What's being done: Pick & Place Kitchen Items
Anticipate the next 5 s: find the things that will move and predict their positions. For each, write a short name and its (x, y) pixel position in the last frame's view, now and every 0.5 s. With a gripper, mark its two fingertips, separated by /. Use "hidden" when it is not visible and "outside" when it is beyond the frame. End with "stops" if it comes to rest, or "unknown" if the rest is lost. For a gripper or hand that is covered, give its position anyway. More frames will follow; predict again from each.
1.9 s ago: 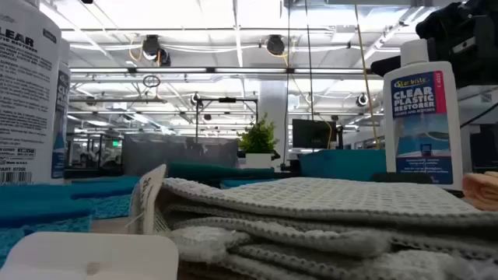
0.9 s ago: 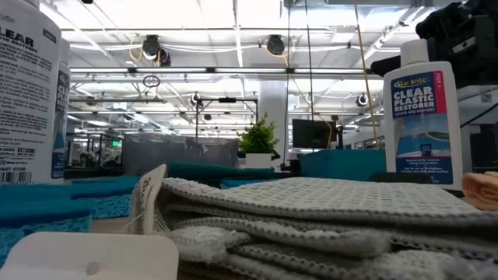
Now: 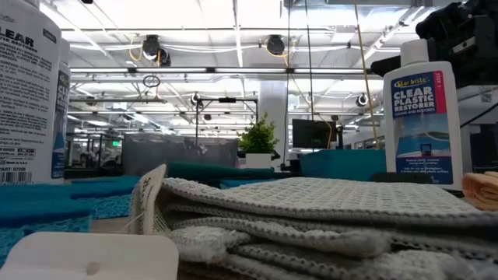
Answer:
robot's left gripper: outside outside outside outside outside outside (102, 16)/(100, 14) (124, 29)/(122, 27) (136, 43)/(134, 42) (141, 52)/(141, 51) (145, 22)/(145, 20)

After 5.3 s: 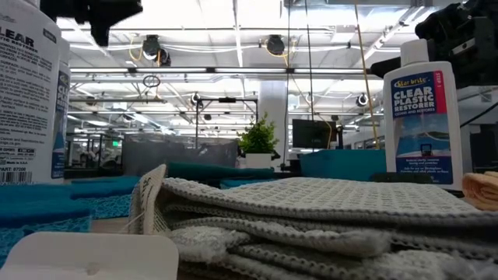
white plastic restorer bottle: (47, 109) (47, 109) (47, 109) (48, 109) (54, 109) (69, 108) (85, 107) (116, 91) (157, 60) (188, 35) (184, 42)
robot's left gripper: (144, 6)/outside (113, 33)/(87, 2) (78, 48)/(56, 22) (78, 65)/(61, 47) (79, 72)/(65, 59) (87, 71)/(79, 63) (99, 64)/(96, 56) (115, 62)/(114, 53) (157, 15)/(156, 5) outside outside

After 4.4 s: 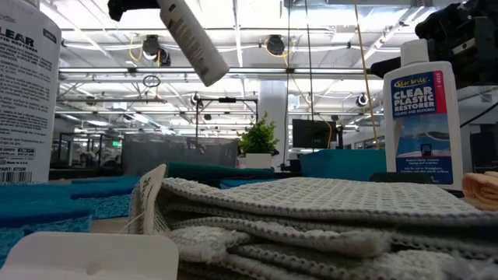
white plastic restorer bottle: (189, 33) (185, 41) (181, 48) (177, 56) (172, 93) (169, 122) (165, 139) (167, 143) stops
robot's left gripper: (171, 2)/outside outside outside (169, 30)/(175, 28) (170, 69)/(177, 68) (166, 97)/(173, 96) (163, 118)/(171, 118) (165, 121)/(175, 120) (163, 113)/(175, 112) (166, 83)/(176, 79) (166, 49)/(174, 41)

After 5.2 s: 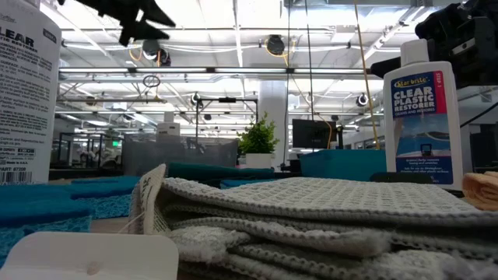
white plastic restorer bottle: (16, 93) (16, 93) (16, 93) (16, 93) (16, 93) (17, 93) (6, 93) stops
robot's left gripper: (171, 35)/(176, 24) outside outside outside outside (64, 13)/outside outside outside outside (52, 14)/outside (41, 7)/outside

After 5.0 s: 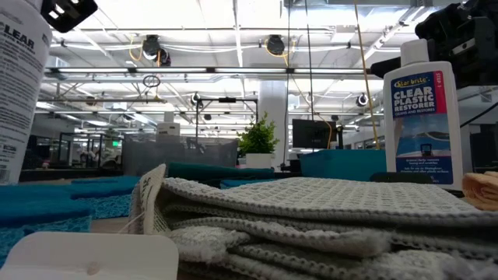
white plastic restorer bottle: (4, 91) (9, 93) (37, 93) (85, 58) (137, 39) (180, 50) (192, 69) (189, 85) (181, 95) (175, 104) (169, 113)
robot's left gripper: (41, 7)/outside (50, 22)/outside (74, 28)/(51, 11) (113, 1)/outside outside (183, 10)/outside (192, 35)/(195, 29) (185, 54)/(191, 52) (181, 60)/(187, 58) (174, 68)/(180, 67) (167, 81)/(174, 81)

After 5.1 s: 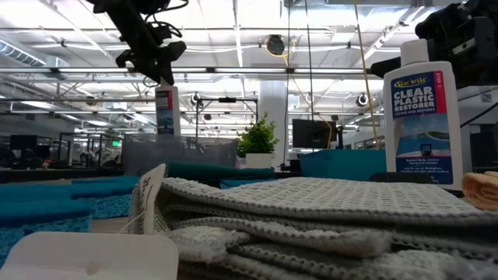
white plastic restorer bottle: (167, 114) (165, 125) (163, 134) (163, 139) (164, 141) stops
robot's left gripper: (165, 84)/(172, 84) (163, 90)/(170, 90) (164, 109)/(171, 108) (163, 111)/(170, 111) (165, 117)/(172, 117) (163, 118)/(171, 118) (163, 118)/(171, 118) (160, 118)/(175, 118) (162, 114)/(177, 114) (160, 84)/(174, 80) (140, 36)/(152, 27)

